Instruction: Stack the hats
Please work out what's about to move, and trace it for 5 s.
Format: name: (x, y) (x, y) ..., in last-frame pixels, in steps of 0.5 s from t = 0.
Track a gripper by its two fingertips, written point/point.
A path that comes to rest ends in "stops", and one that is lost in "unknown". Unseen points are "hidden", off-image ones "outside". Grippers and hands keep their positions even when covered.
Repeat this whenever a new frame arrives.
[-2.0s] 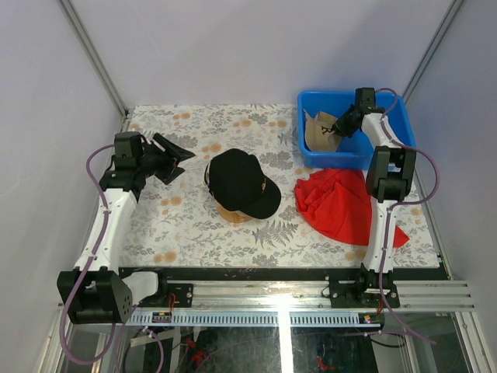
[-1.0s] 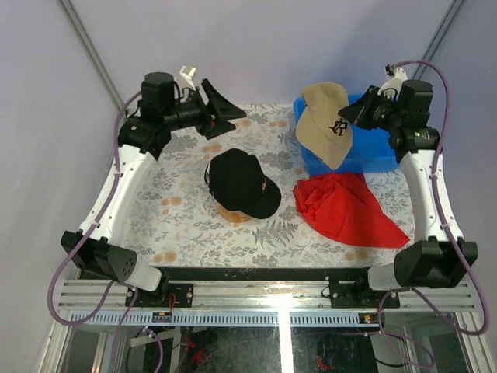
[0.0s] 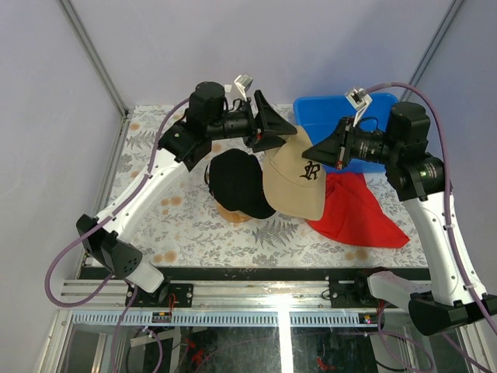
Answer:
tan baseball cap: (294, 173) (294, 178) (290, 173) (287, 170) (289, 171) (289, 152) (281, 123) (276, 112) (280, 112) (283, 110) (285, 105)
robot's left gripper: (285, 140)/(295, 128) (281, 141)/(291, 129) (236, 144)/(242, 129) (254, 149)/(260, 132) (270, 144)/(271, 143) (273, 124)/(273, 124) (274, 93)/(274, 92) (273, 81)/(273, 81) (275, 79)/(275, 79) (281, 77)/(281, 77) (281, 76)/(281, 75)
robot's right gripper: (303, 153)/(303, 153) (305, 164)/(305, 164) (303, 156)/(303, 156) (301, 152)/(301, 152) (300, 152)/(300, 152) (301, 150)/(311, 147) (306, 160)/(311, 168) (318, 152)/(305, 168) (320, 144)/(304, 159) (316, 144)/(301, 159) (313, 140)/(299, 153)

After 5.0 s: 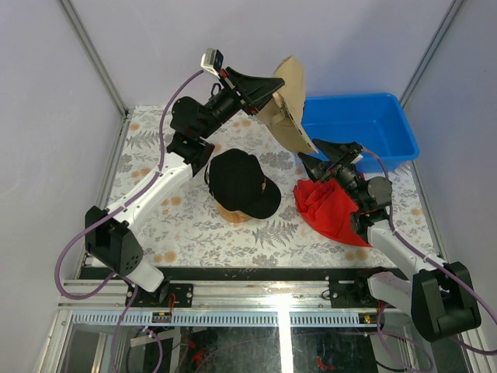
tan baseball cap: (285, 105) (298, 98) (290, 102) (271, 102) (259, 115) (249, 127) (239, 137) (233, 155) (238, 163) (242, 170) (245, 178)
robot's left gripper: (281, 76)/(280, 76) (280, 78)/(280, 77) (267, 84)/(266, 84) (213, 95)/(210, 84) (197, 153)/(200, 144) (198, 182)/(203, 172) stops
robot's right gripper: (313, 139)/(300, 152) (311, 137)/(303, 144) (310, 138)/(310, 138) (304, 129)/(304, 129) (296, 139)/(296, 139) (286, 144)/(286, 144) (279, 149)/(279, 149) (267, 164)/(267, 164) (273, 176)/(273, 176) (277, 182)/(277, 182) (283, 191)/(283, 191)

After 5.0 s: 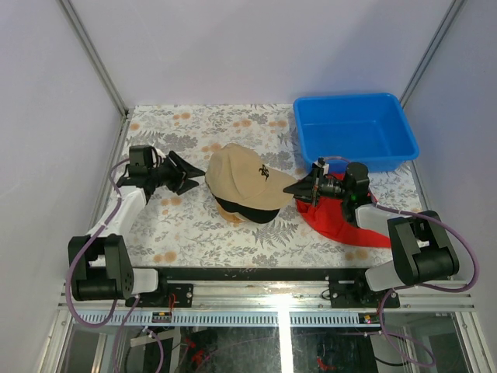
robot's left gripper: (199, 181)/(204, 172) (197, 176)/(202, 165) (209, 178)/(214, 171) (212, 180)/(213, 179) (211, 182)/(212, 181) (211, 185)/(211, 185) (211, 188)/(212, 188) (212, 188)/(212, 188) (210, 193)/(211, 192) (206, 194)/(211, 188) (206, 187)/(211, 180)
robot's right gripper: (283, 191)/(283, 191) (283, 191)/(283, 191) (283, 190)/(283, 190) (282, 193)/(282, 193) (282, 200)/(282, 200) (282, 198)/(282, 198) (283, 204)/(283, 204) (284, 204)/(285, 205) (291, 216)/(296, 221) (295, 219)/(300, 223) (296, 220)/(301, 224)

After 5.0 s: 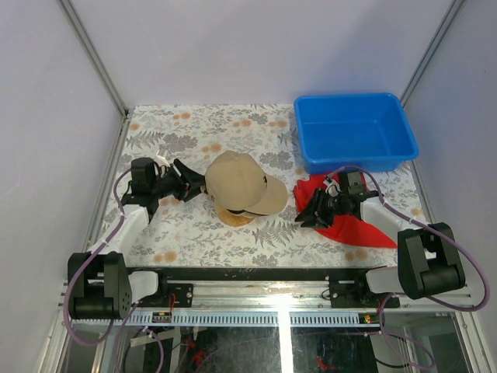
blue plastic bin: (354, 132) (354, 132) (354, 132) (354, 132) (354, 132) (353, 118) (360, 115) stops
robot's left gripper: (207, 186)/(211, 179) (201, 185)/(205, 176) (183, 186)/(190, 175) (169, 182)/(181, 164) (162, 184)/(174, 164) (149, 178)/(166, 159) (142, 187)/(161, 168) (149, 206)/(172, 198) (146, 209)/(170, 202) (144, 203)/(170, 198) (144, 202)/(170, 198)
robot's right gripper: (296, 220)/(301, 225) (297, 218)/(303, 222) (307, 206)/(315, 210) (326, 200)/(346, 205) (331, 175)/(350, 180) (327, 155)/(345, 158) (339, 155)/(357, 159) (324, 150)/(349, 158) (329, 162)/(355, 169) (331, 196)/(357, 194) (337, 216)/(363, 214)

